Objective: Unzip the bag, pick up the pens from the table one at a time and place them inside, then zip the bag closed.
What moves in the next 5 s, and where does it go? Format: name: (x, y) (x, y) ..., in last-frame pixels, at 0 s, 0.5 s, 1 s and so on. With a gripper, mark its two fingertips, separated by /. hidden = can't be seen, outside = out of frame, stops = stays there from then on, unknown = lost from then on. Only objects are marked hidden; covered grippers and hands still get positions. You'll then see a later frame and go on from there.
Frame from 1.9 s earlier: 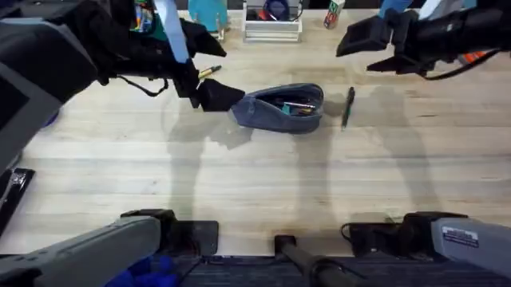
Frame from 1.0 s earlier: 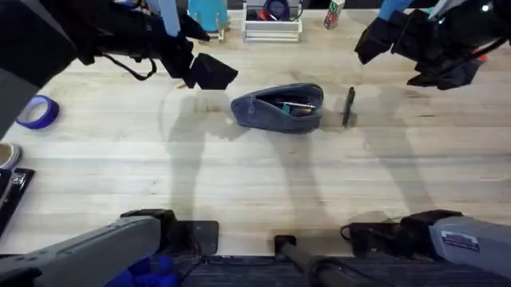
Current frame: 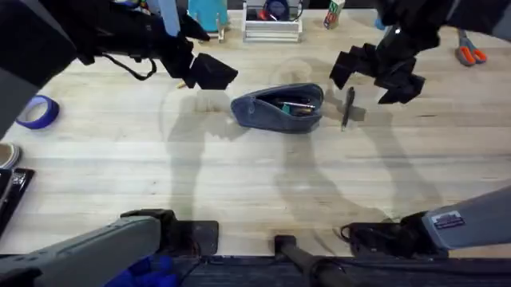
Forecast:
black pen: (348, 108) (348, 108) (348, 108) (349, 108) (351, 107) (352, 107) (354, 91) (346, 78) (329, 74) (311, 74) (299, 86)
robot's right gripper: (344, 85)/(380, 99) (338, 89)/(372, 102) (334, 100)/(365, 114) (336, 101)/(365, 115) (350, 107)/(352, 108) (351, 107)/(352, 107) (354, 98)/(354, 98) (358, 65)/(358, 65) (335, 61)/(335, 60) (308, 74)/(308, 74) (299, 84)/(299, 84)

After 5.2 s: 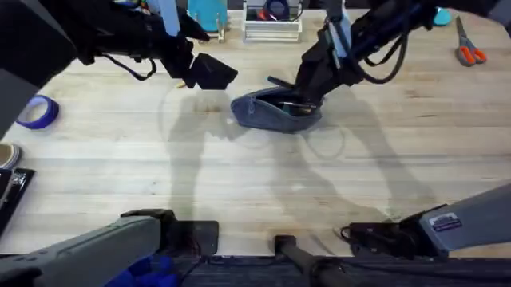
black pen: (296, 88) (293, 100) (289, 104) stops
robot's left gripper: (210, 39)/(235, 68) (210, 39)/(235, 68) (210, 39)/(235, 68) (210, 39)/(235, 68) (210, 39)/(235, 68) (211, 42)/(235, 70) (202, 41)/(228, 70) (176, 17)/(206, 42) (180, 28)/(206, 48) (183, 41)/(207, 59) (183, 53)/(206, 70)
robot's right gripper: (296, 88)/(296, 88) (292, 100)/(292, 100) (285, 107)/(285, 107) (290, 122)/(282, 94) (291, 118)/(284, 88) (294, 78)/(304, 50) (309, 60)/(330, 52) stops

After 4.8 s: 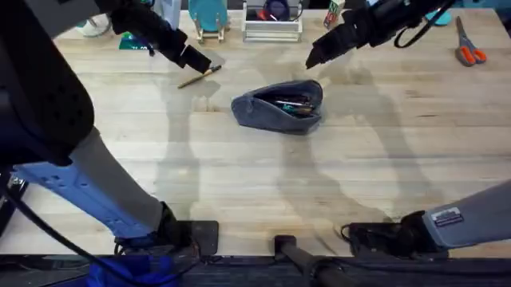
tan pen with black clip: (200, 77) (200, 77) (200, 77) (200, 77) (200, 77) (200, 77) (199, 75) (207, 58) (242, 48) (284, 56) (308, 71)
robot's left gripper: (184, 47)/(207, 64) (177, 57)/(201, 74) (177, 55)/(200, 72) (184, 69)/(205, 83) (186, 70)/(203, 81) (198, 76)/(199, 76) (198, 73)/(198, 73) (194, 48)/(194, 48) (236, 50)/(236, 50) (282, 56)/(282, 56) (304, 69)/(304, 69)
robot's right gripper: (309, 62)/(330, 55) (309, 62)/(330, 55) (309, 62)/(330, 55) (309, 62)/(330, 55) (309, 62)/(330, 55) (309, 62)/(330, 55) (309, 63)/(331, 56) (313, 66)/(336, 58) (333, 69)/(360, 56) (345, 78)/(376, 66) (363, 72)/(396, 60)

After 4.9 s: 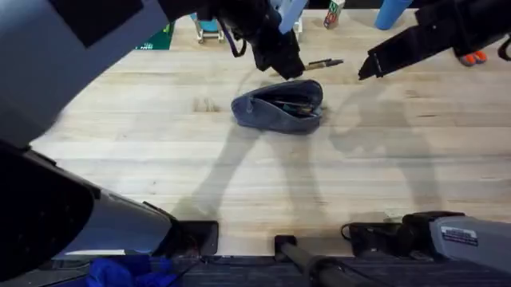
tan pen with black clip: (307, 68) (314, 84) (308, 92) (293, 99) (280, 103) (275, 102) stops
robot's left gripper: (301, 67)/(301, 67) (310, 83)/(310, 83) (305, 91)/(305, 91) (290, 101)/(290, 101) (284, 103)/(284, 104) (279, 89)/(285, 119) (279, 64)/(286, 101) (252, 35)/(269, 73) (248, 34)/(266, 72) (239, 46)/(250, 84) (216, 47)/(222, 88)
robot's right gripper: (362, 72)/(396, 60) (363, 72)/(396, 60) (363, 72)/(396, 60) (363, 71)/(396, 60) (363, 71)/(396, 61) (363, 71)/(396, 61) (363, 71)/(396, 61) (363, 71)/(396, 61) (362, 70)/(397, 62) (361, 64)/(397, 60) (356, 56)/(393, 56)

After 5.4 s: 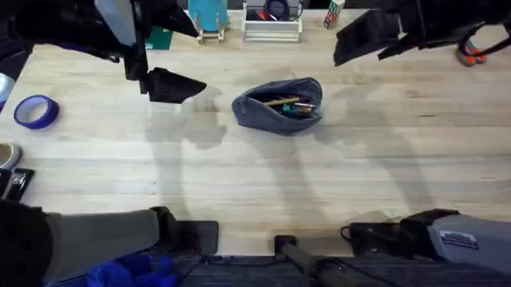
robot's left gripper: (198, 36)/(206, 81) (198, 60)/(207, 101) (208, 76)/(215, 111) stops
robot's right gripper: (339, 58)/(379, 53) (314, 52)/(357, 54) (297, 49)/(341, 55) (287, 50)/(332, 69) (260, 70)/(305, 92) (236, 94)/(280, 112) (233, 109)/(277, 119) (228, 112)/(271, 116) (220, 115)/(262, 114) (216, 114)/(257, 113) (217, 112)/(259, 113)

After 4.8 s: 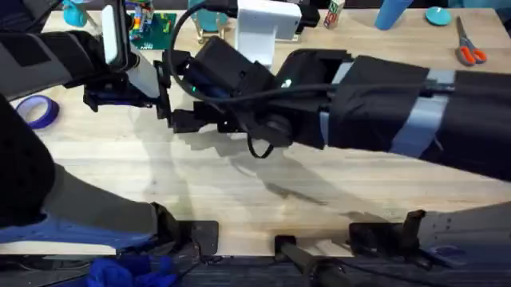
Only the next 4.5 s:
robot's right gripper: (216, 112)/(258, 112) (220, 109)/(261, 113) (221, 109)/(261, 115) (220, 104)/(259, 110) (222, 102)/(261, 109) (228, 103)/(257, 108) (236, 106)/(250, 109) (245, 104)/(247, 104) stops

